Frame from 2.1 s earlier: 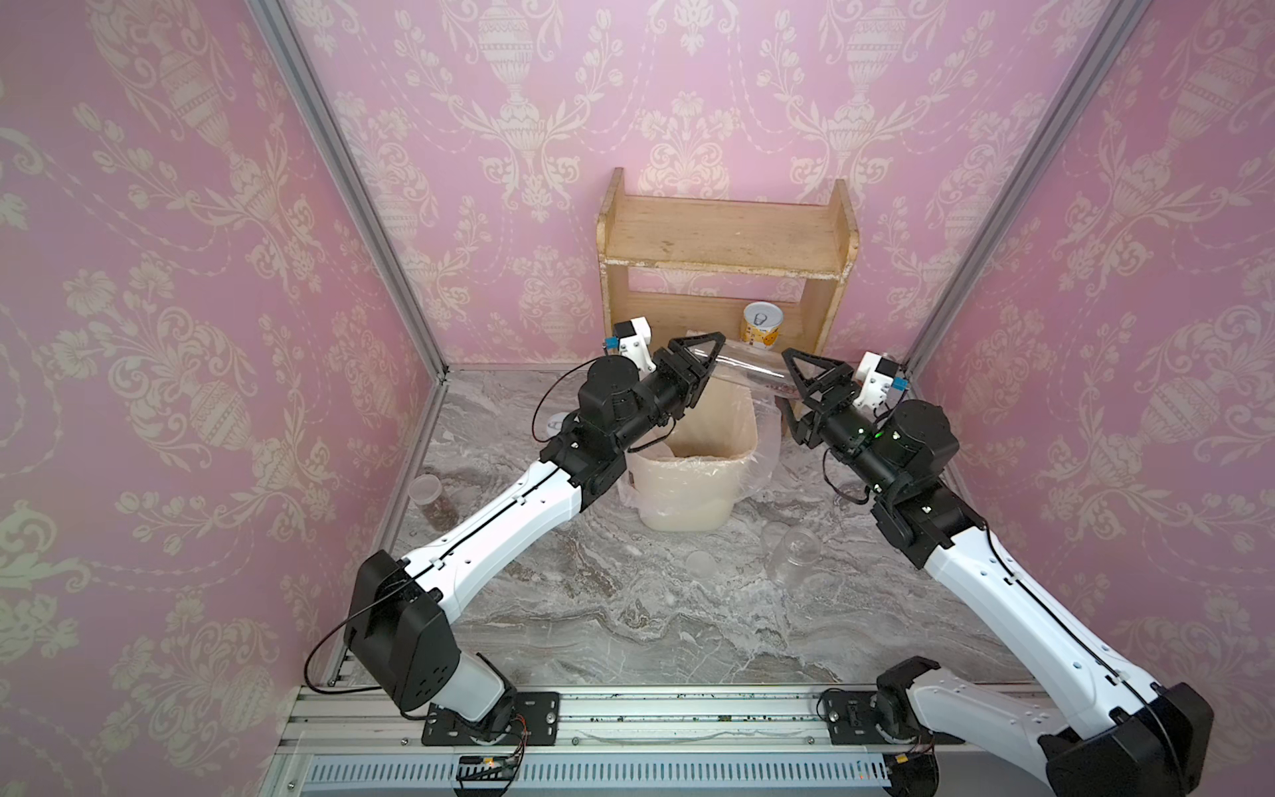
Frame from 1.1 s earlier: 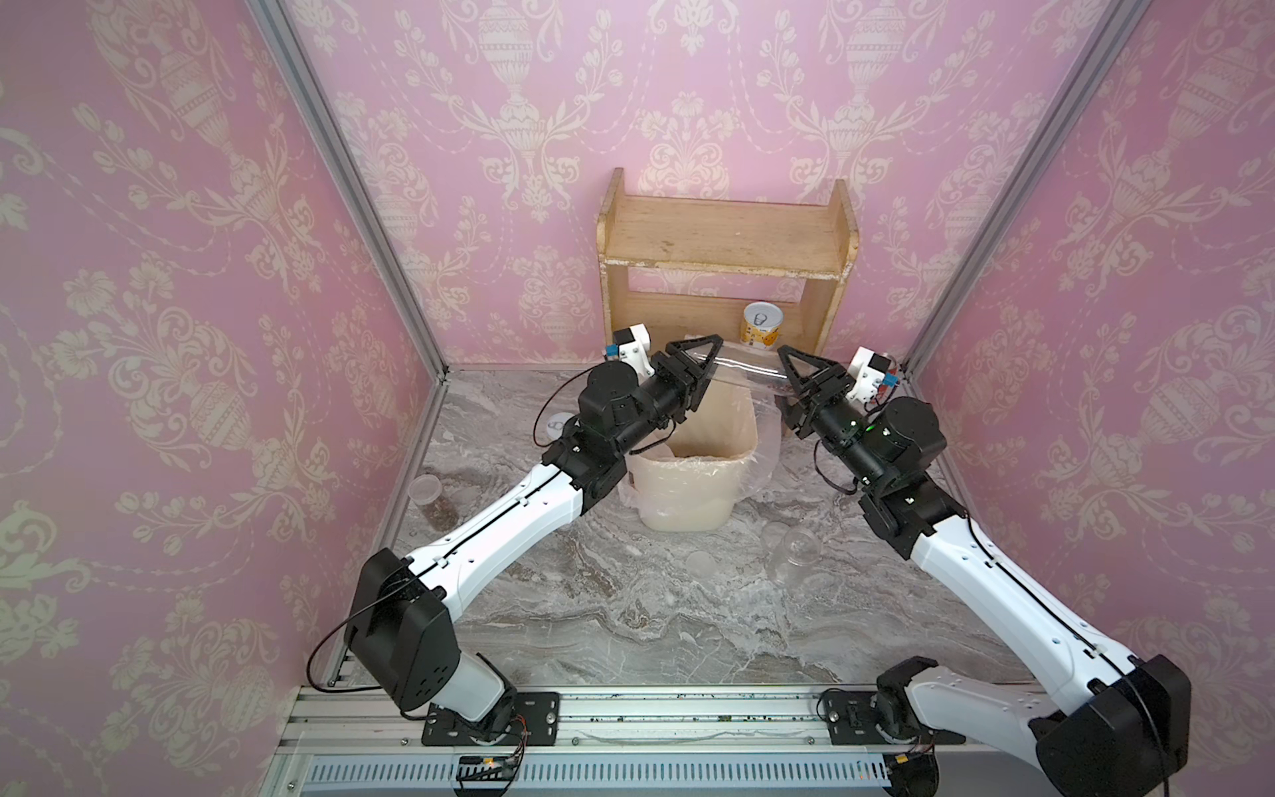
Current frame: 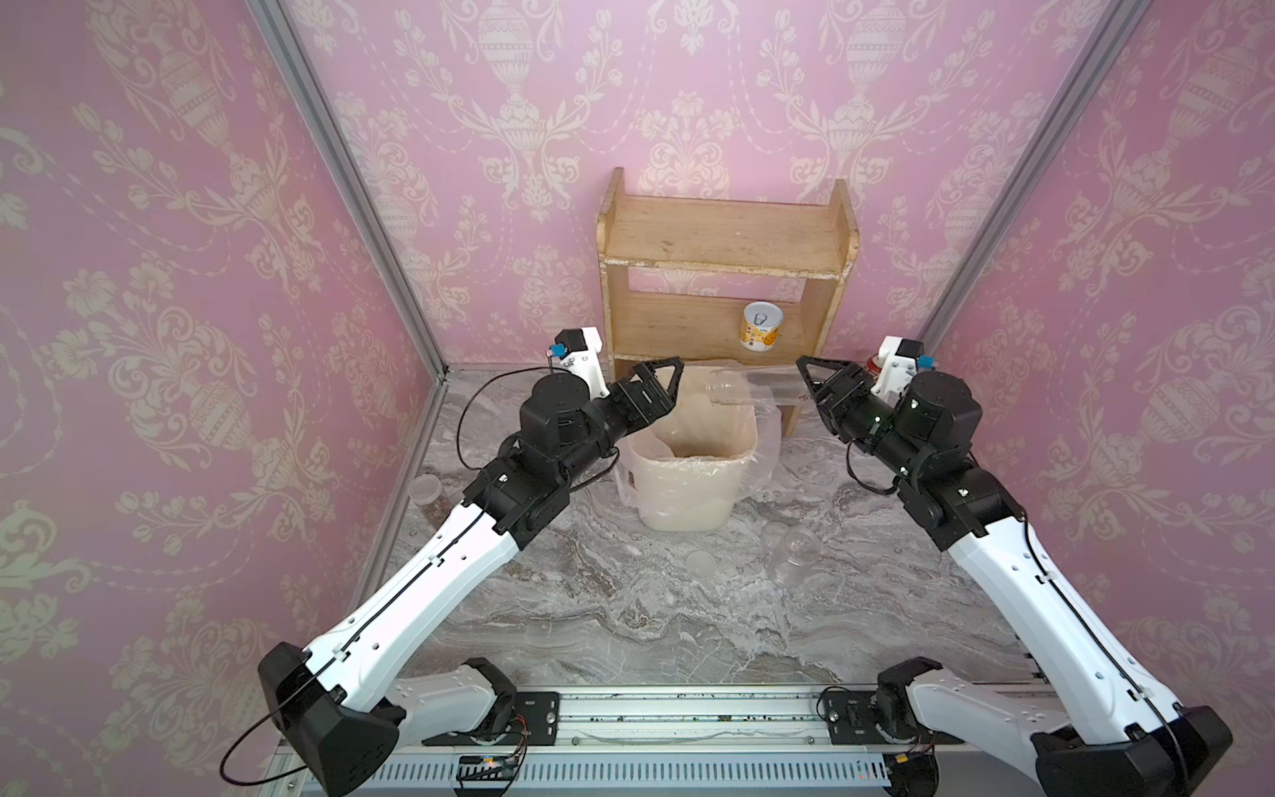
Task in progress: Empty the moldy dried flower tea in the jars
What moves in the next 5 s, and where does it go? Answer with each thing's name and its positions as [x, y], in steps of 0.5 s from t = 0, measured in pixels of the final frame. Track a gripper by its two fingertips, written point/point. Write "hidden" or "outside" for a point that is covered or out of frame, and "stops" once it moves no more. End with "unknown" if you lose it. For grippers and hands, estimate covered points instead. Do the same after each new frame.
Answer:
clear open plastic jar: [759, 387] [773, 385] [733, 393] [733, 394] [733, 396] [733, 398] [719, 395] [721, 396] [725, 394] [732, 391] [745, 377]
robot's left gripper: [641, 385]/[680, 363] [619, 401]/[667, 390] [616, 404]/[664, 394] [614, 406]/[663, 396] [614, 407]/[663, 397] [614, 407]/[663, 397] [614, 407]/[663, 396] [614, 407]/[663, 396] [614, 407]/[663, 397] [614, 407]/[663, 396] [620, 396]/[654, 375]
robot's right gripper: [800, 360]/[808, 379] [781, 357]/[802, 369] [722, 370]/[752, 364] [729, 370]/[759, 365] [721, 371]/[750, 365] [724, 368]/[752, 364] [720, 368]/[749, 362] [714, 368]/[744, 361] [726, 367]/[755, 363] [730, 366]/[759, 362] [774, 345]/[793, 353]

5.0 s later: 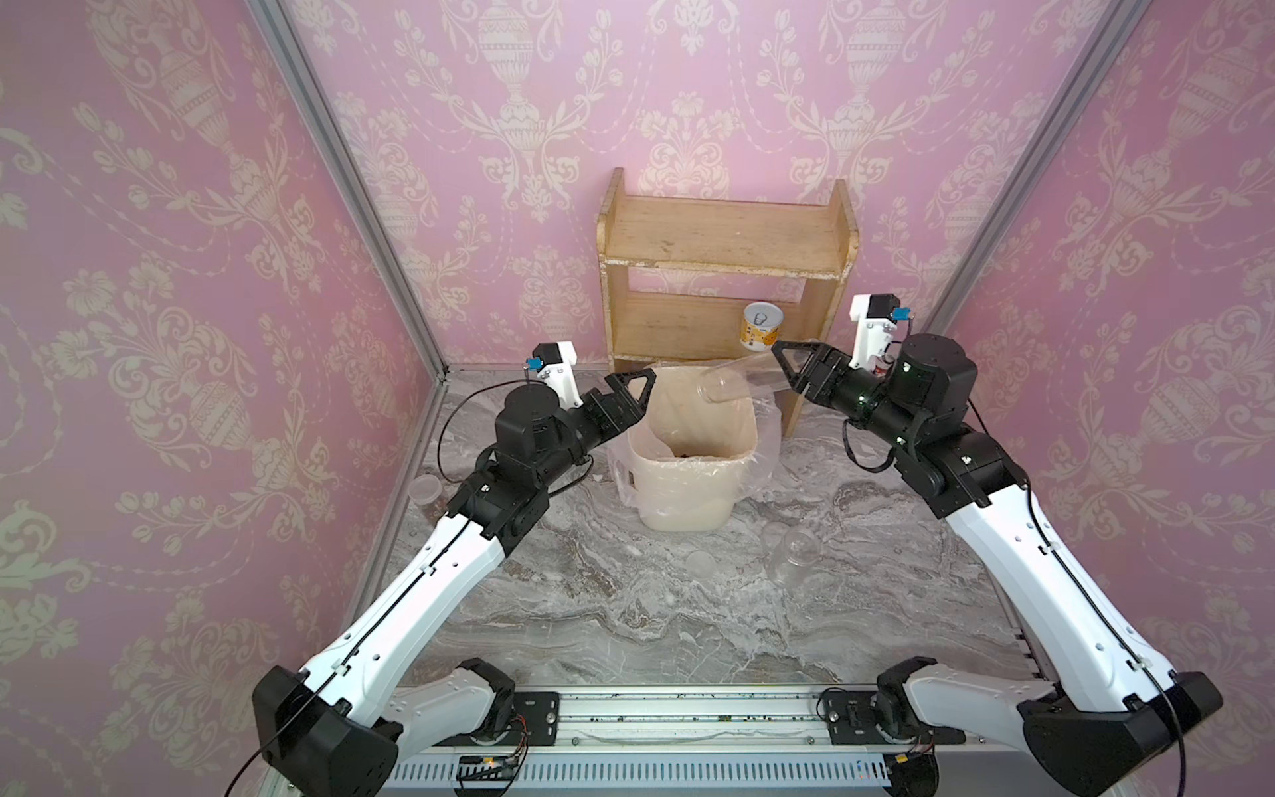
clear open plastic jar: [745, 377] [731, 370] [721, 371] [718, 372] [717, 373] [709, 383] hidden hidden hidden hidden hidden
robot's left gripper: [620, 396]/[654, 375] [657, 395]/[674, 364] [673, 388]/[682, 357] [683, 383]/[688, 360] [683, 381]/[687, 361] [674, 388]/[683, 371] [671, 404]/[695, 400] [695, 476]/[726, 492] [690, 520]/[718, 541] [701, 540]/[728, 562] [701, 545]/[727, 568]
robot's right gripper: [774, 345]/[793, 353] [768, 343]/[774, 356] [761, 346]/[764, 362] [753, 346]/[754, 363] [752, 345]/[752, 365] [753, 361]/[766, 388] [795, 392]/[843, 402] [807, 435]/[864, 439] [808, 455]/[865, 459] stops

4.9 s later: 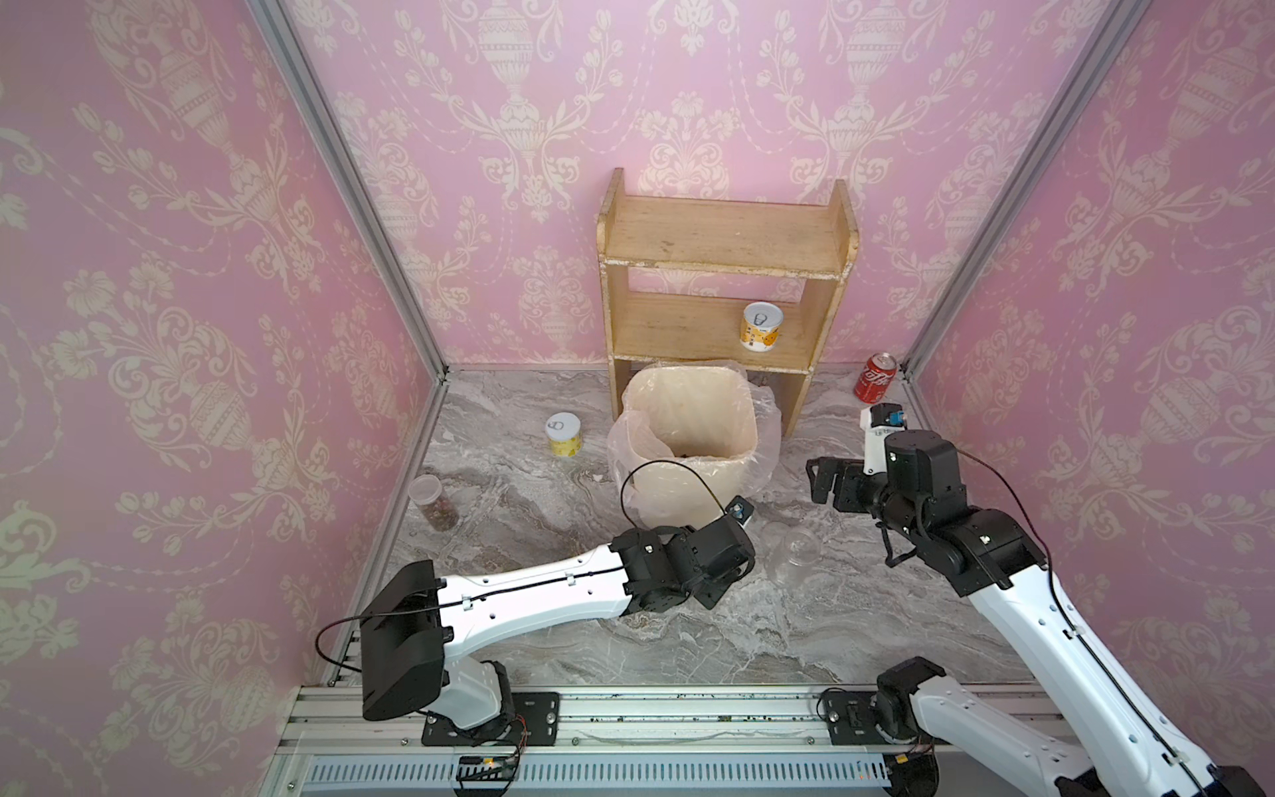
robot's left gripper: [701, 546]/[726, 569] [702, 544]/[728, 566] [700, 542]/[729, 568] [690, 538]/[731, 575] [660, 484]/[716, 522] [502, 435]/[566, 433] [413, 470]/[469, 445] [410, 491]/[460, 462] [404, 494]/[452, 464] [407, 499]/[451, 469] [409, 505]/[444, 479]
robot's right gripper: [808, 463]/[864, 467] [809, 465]/[865, 469] [810, 466]/[866, 470] [812, 466]/[868, 470] [803, 469]/[856, 467] [780, 474]/[822, 456] [769, 484]/[807, 460] [765, 488]/[802, 462] stops

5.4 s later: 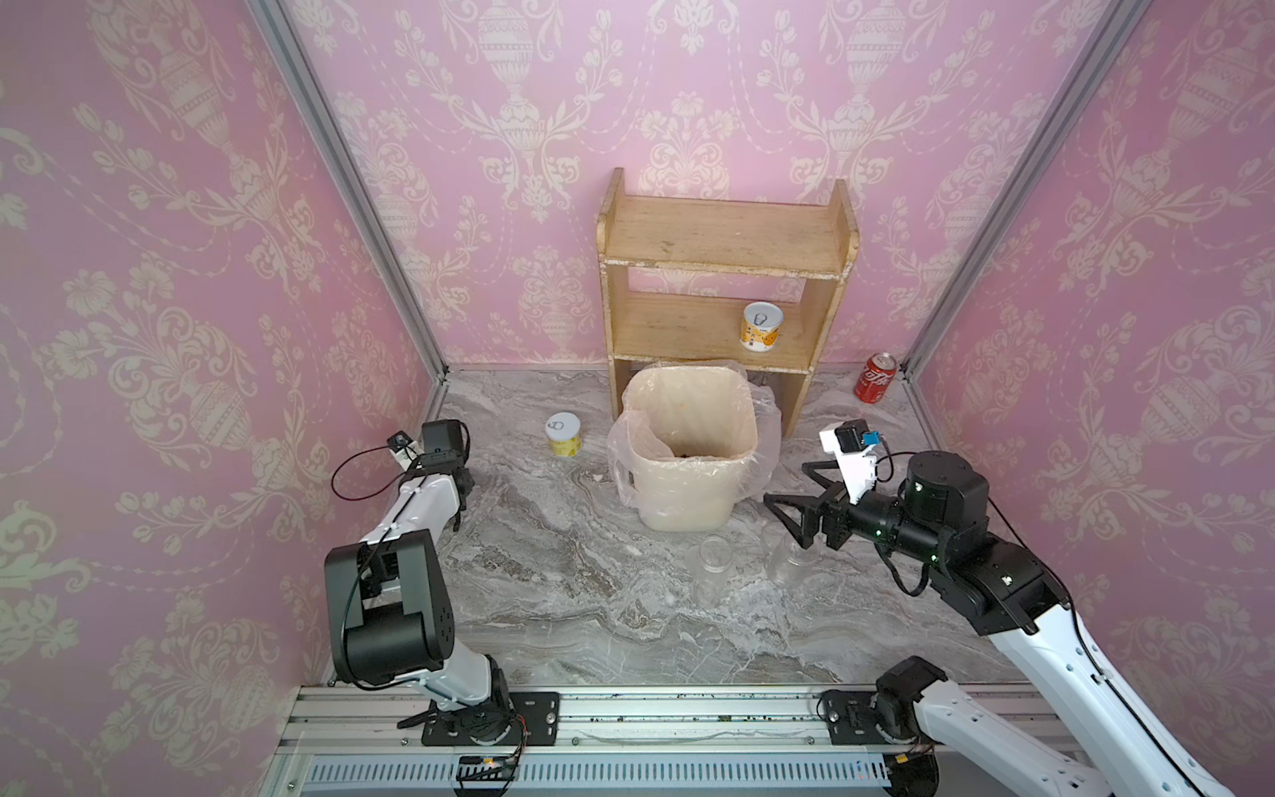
lidded clear jar of dried flowers: hidden hidden [534, 396] [637, 412] [695, 456] [712, 473] [715, 476] [722, 481] [727, 494] [715, 509] [714, 505]
robot's left gripper: [417, 501]/[440, 483] [431, 475]/[456, 456] [500, 382]/[531, 373] [620, 395]/[650, 402] [683, 435]/[708, 450] [699, 450]/[724, 466] [703, 457]/[726, 473] [699, 453]/[734, 482] [688, 457]/[700, 506] [697, 468]/[705, 509] [696, 475]/[703, 509]
robot's right gripper: [764, 497]/[801, 468] [763, 499]/[800, 468] [754, 509]/[788, 475] [728, 523]/[755, 478] [702, 524]/[731, 472] [693, 513]/[722, 463] [693, 504]/[716, 465] [697, 502]/[716, 472] [714, 532]/[724, 499] [704, 547]/[710, 514] [703, 543]/[708, 511]

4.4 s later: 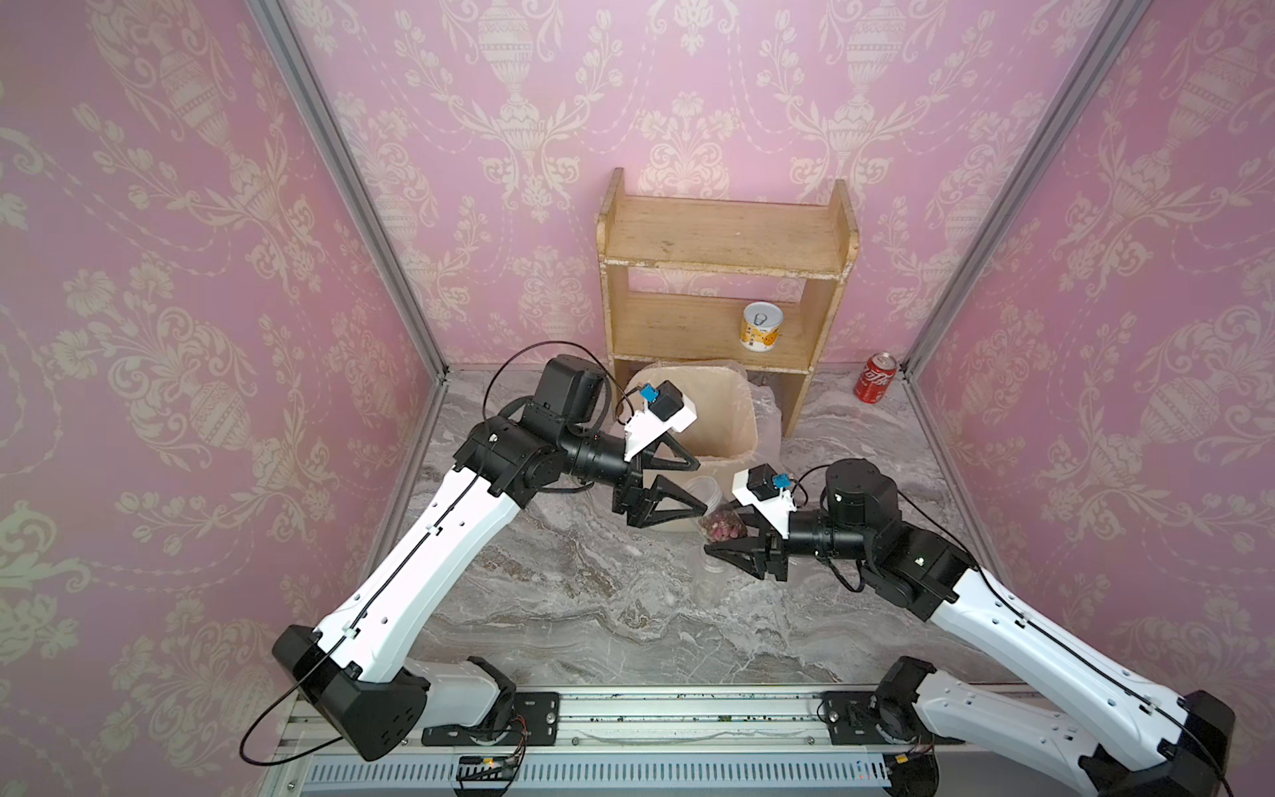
lidded clear jar of dried flowers: [715, 510] [713, 506] [716, 501] [725, 478] [725, 474] [719, 486] [713, 499] [711, 506] [716, 492] stops
robot's left gripper: [696, 466]/[703, 509] [697, 474]/[704, 511] [697, 475]/[704, 501] [699, 452]/[723, 464] [697, 450]/[732, 460] [688, 452]/[709, 511] [694, 464]/[704, 520] [701, 473]/[706, 510] [701, 463]/[714, 485] [695, 454]/[723, 464] [687, 446]/[726, 471]
robot's right gripper: [705, 547]/[711, 514] [703, 544]/[708, 511] [702, 539]/[709, 507] [707, 505]/[722, 476] [708, 501]/[726, 472] [706, 517]/[718, 487] [698, 544]/[703, 511] [698, 544]/[703, 512] [699, 527]/[708, 496] [699, 508]/[714, 480] [697, 512]/[710, 482]

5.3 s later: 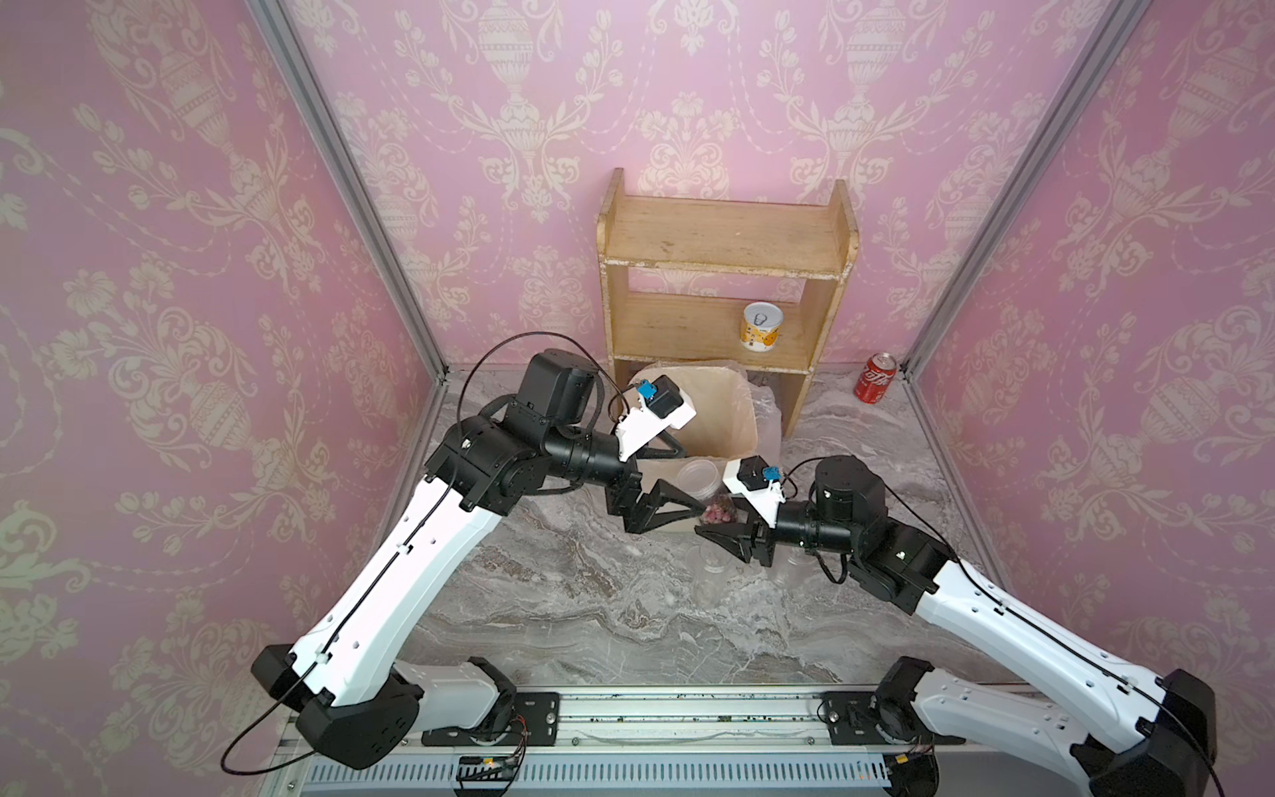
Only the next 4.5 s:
robot's left gripper: [684, 453]/[702, 508] [691, 467]/[698, 521] [696, 475]/[701, 514] [697, 478]/[701, 515] [698, 477]/[705, 506] [696, 453]/[721, 458] [698, 448]/[728, 449] [686, 432]/[706, 465] [683, 462]/[690, 515] [693, 466]/[695, 515]
robot's right gripper: [695, 528]/[704, 496] [694, 545]/[698, 511] [694, 547]/[698, 512] [694, 548]/[697, 514] [695, 546]/[699, 513] [703, 510]/[717, 482] [705, 504]/[720, 475] [700, 525]/[710, 493] [701, 539]/[704, 504] [698, 543]/[700, 509]

